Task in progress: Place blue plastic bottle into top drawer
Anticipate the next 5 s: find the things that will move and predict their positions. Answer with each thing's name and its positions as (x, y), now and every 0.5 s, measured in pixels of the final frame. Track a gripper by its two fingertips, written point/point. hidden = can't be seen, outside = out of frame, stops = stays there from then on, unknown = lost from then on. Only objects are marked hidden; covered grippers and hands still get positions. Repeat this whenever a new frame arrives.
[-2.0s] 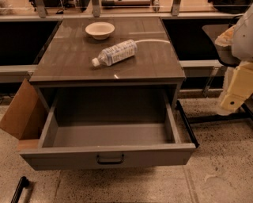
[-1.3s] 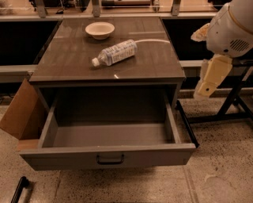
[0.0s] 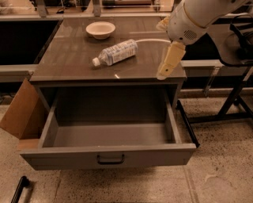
clear plastic bottle with blue label: (116, 53) (116, 53) (116, 53) (116, 53) (116, 53) (116, 53) (116, 53) (116, 53) (114, 57) (113, 56) (113, 53)
robot gripper with yellow fingers: (161, 77)/(157, 27) (150, 74)/(149, 28) (142, 72)/(143, 27) (133, 69)/(134, 26) (126, 66)/(127, 27) (121, 67)/(122, 30) (118, 68)/(118, 33) (117, 68)/(116, 38) (117, 65)/(115, 49) (116, 62)/(115, 50) (116, 59)/(114, 47)

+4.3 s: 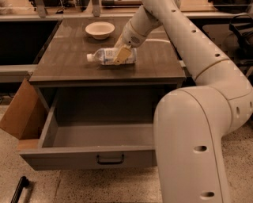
clear plastic bottle with blue label: (113, 56) (113, 54) (113, 52) (113, 53) (112, 57) (115, 66) (114, 84) (112, 103) (113, 110) (114, 114) (116, 118)
robot gripper with yellow fingers: (116, 63)/(115, 51) (116, 60)/(114, 48) (117, 60)/(115, 46) (117, 61)/(115, 46) (115, 65)/(114, 50) (118, 75)/(117, 59) (117, 92)/(117, 77) (115, 111)/(115, 96) (114, 117)/(116, 103) (115, 121)/(118, 107) (116, 125)/(120, 112)

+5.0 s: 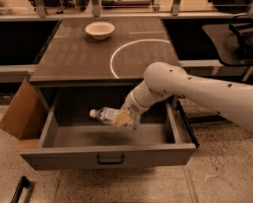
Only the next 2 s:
clear plastic bottle with blue label: (116, 118) (121, 120) (126, 121) (130, 123) (132, 125)
robot gripper with yellow fingers: (116, 125)/(120, 112) (120, 126)/(124, 113) (124, 126)/(128, 115) (127, 127)/(133, 115) (128, 129)/(139, 111)

